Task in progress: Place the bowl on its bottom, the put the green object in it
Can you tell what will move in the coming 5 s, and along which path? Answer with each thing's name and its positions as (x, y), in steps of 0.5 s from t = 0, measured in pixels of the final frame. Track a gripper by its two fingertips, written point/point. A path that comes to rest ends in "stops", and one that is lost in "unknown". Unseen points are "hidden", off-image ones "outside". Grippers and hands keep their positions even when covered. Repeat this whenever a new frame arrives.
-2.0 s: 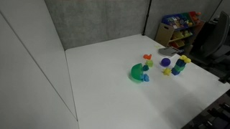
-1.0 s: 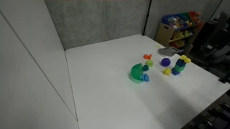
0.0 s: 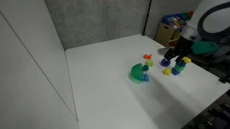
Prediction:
green plastic bowl: (138, 72) (138, 72) (138, 72) (138, 72) (138, 72) (143, 70) (149, 67) (156, 70) (156, 77) (151, 84) (147, 91)
light blue toy figure: (144, 77) (144, 77) (144, 77) (144, 77) (145, 78) (151, 78) (152, 80) (152, 80) (152, 80) hidden hidden
gripper: (176, 62)/(165, 64) (162, 65)/(151, 67) (152, 67)/(142, 69) (145, 69)/(135, 70) (139, 71)/(131, 73) (137, 70)/(134, 71) (141, 70)/(141, 70) (147, 73)/(147, 73) (148, 81)/(147, 81) (144, 92)/(144, 92) (142, 99)/(141, 99)

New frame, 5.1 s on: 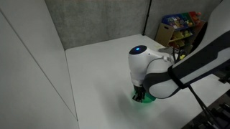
gripper: (142, 98)/(141, 101) (144, 95)/(137, 104) (146, 81)/(137, 90) (154, 71)/(145, 76) (159, 68)/(150, 72) (158, 68)/(149, 71) (159, 69)/(150, 71) (158, 73)/(150, 77) (156, 74)/(150, 79) (154, 76)/(149, 82) (153, 78)/(149, 82)

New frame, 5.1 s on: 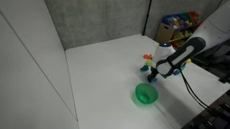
light blue toy figure: (152, 79) (151, 76) (146, 72) (146, 72) (149, 79) (148, 88) (146, 95) stops
gripper: (153, 78)/(149, 82) (152, 77)/(150, 80) (146, 72)/(144, 74) (147, 74)/(146, 75) (151, 81)/(149, 82) (152, 85)/(148, 88) (155, 81)/(148, 86) (158, 68)/(149, 71) (168, 56)/(159, 59) (184, 46)/(173, 49) (206, 35)/(194, 38)

